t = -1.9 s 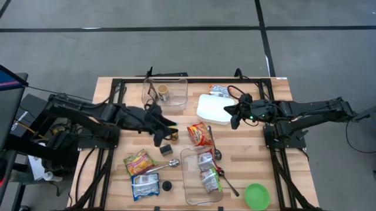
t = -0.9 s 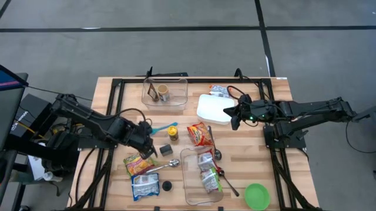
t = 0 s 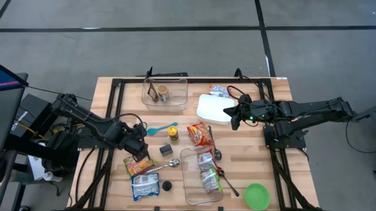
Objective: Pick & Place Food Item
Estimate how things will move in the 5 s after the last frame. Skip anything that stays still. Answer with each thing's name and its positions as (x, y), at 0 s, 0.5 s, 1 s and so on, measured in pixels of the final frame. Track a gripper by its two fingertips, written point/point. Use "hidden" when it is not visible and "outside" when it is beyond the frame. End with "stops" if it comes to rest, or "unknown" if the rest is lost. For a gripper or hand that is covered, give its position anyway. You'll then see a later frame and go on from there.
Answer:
robot's left gripper: (138, 143)/(139, 144) (130, 151)/(131, 152) (122, 160)/(122, 161) (116, 164)/(117, 165) (118, 163)/(118, 164) (119, 161)/(119, 162) (121, 165)/(122, 167) (121, 161)/(124, 166) (123, 158)/(126, 164) (125, 160)/(127, 165) (125, 161)/(126, 163)

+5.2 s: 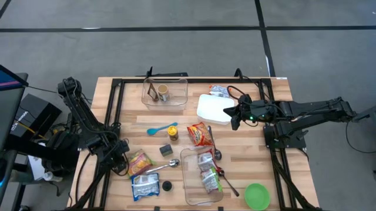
green and yellow snack bag: (139, 163) (140, 165) (143, 166) (144, 166) (145, 165) (144, 158) (143, 152) (142, 145) (152, 146) (164, 151) (175, 155)
blue and white snack bag: (145, 186) (149, 188) (153, 190) (155, 191) stops
robot's left gripper: (125, 163)/(125, 164) (125, 168)/(125, 168) (128, 171)/(128, 171) (132, 169)/(132, 169) (134, 169)/(134, 169) (138, 162)/(138, 162) (137, 154)/(137, 154) (131, 142)/(131, 142) (139, 143)/(139, 143) (153, 146)/(153, 146) (165, 151)/(165, 151)

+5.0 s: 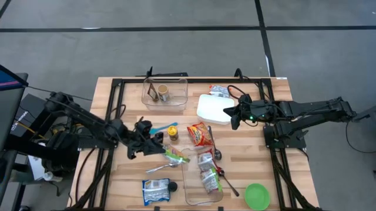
green and yellow snack bag: (175, 155) (187, 162) (190, 164) (196, 149) (197, 145) stops
robot's left gripper: (165, 151)/(165, 151) (179, 159)/(179, 159) (185, 159)/(185, 159) (191, 145)/(191, 145) (192, 142)/(192, 142) stops
robot's right gripper: (223, 110)/(223, 110) (223, 110)/(223, 110) (221, 114)/(221, 114) (219, 126)/(219, 126) (214, 138)/(214, 138) (214, 145)/(214, 142) (212, 152)/(212, 145) (207, 144)/(208, 139) (202, 139)/(201, 133) (206, 131)/(207, 126) (200, 140)/(200, 134)

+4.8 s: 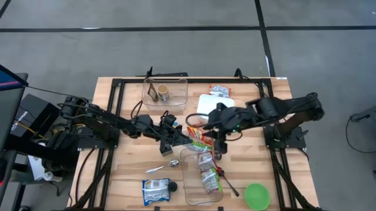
green and yellow snack bag: (197, 145) (198, 145) (198, 145) (198, 145) (198, 145) (197, 145) (196, 145) (196, 149) (197, 158) (199, 170) (201, 184)
robot's left gripper: (192, 142)/(192, 142) (193, 141)/(193, 141) (193, 140)/(193, 140) (193, 140)/(193, 140) (193, 140)/(193, 140) (193, 140)/(193, 140) (193, 140)/(192, 141) (193, 138)/(191, 139) (188, 129)/(185, 131) (185, 123)/(182, 125) (185, 123)/(183, 126)
robot's right gripper: (203, 135)/(203, 130) (200, 142)/(201, 136) (197, 147)/(198, 137) (198, 145)/(199, 139) (199, 144)/(200, 140) (199, 143)/(200, 142) (200, 143)/(200, 143) (204, 146)/(204, 146) (207, 154)/(207, 154) (207, 169)/(207, 169) (205, 188)/(205, 188)

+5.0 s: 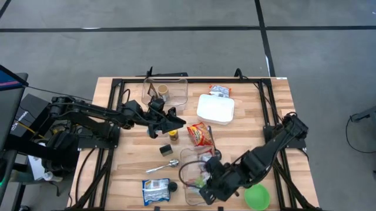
robot's left gripper: (185, 123)/(183, 126) (186, 124)/(184, 126) (186, 124)/(183, 127) (186, 125)/(184, 127) (187, 125)/(185, 128) (187, 125)/(185, 128) (187, 125)/(185, 128) (184, 134)/(181, 136) (179, 148)/(176, 151) (180, 147)/(176, 149) (177, 165)/(177, 165)
robot's right gripper: (205, 188)/(205, 188) (202, 185)/(202, 185) (200, 186)/(200, 186) (208, 186)/(208, 186) (208, 187)/(208, 187) (207, 186)/(208, 186) (206, 184)/(210, 184) (206, 184)/(210, 182) (205, 186)/(207, 184) (206, 176)/(207, 173) (212, 164)/(213, 161)

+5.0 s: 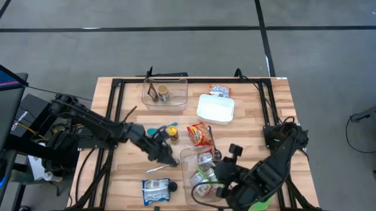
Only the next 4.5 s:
robot's left gripper: (177, 165)/(177, 165) (154, 193)/(154, 193) (142, 177)/(142, 177) (143, 184)/(143, 184) (141, 187)/(141, 187) (142, 190)/(142, 190) (142, 188)/(142, 188) (141, 189)/(141, 189) (138, 196)/(142, 197) (139, 194)/(143, 196)
robot's right gripper: (212, 164)/(213, 161) (210, 154)/(211, 151) (209, 150)/(210, 147) stops

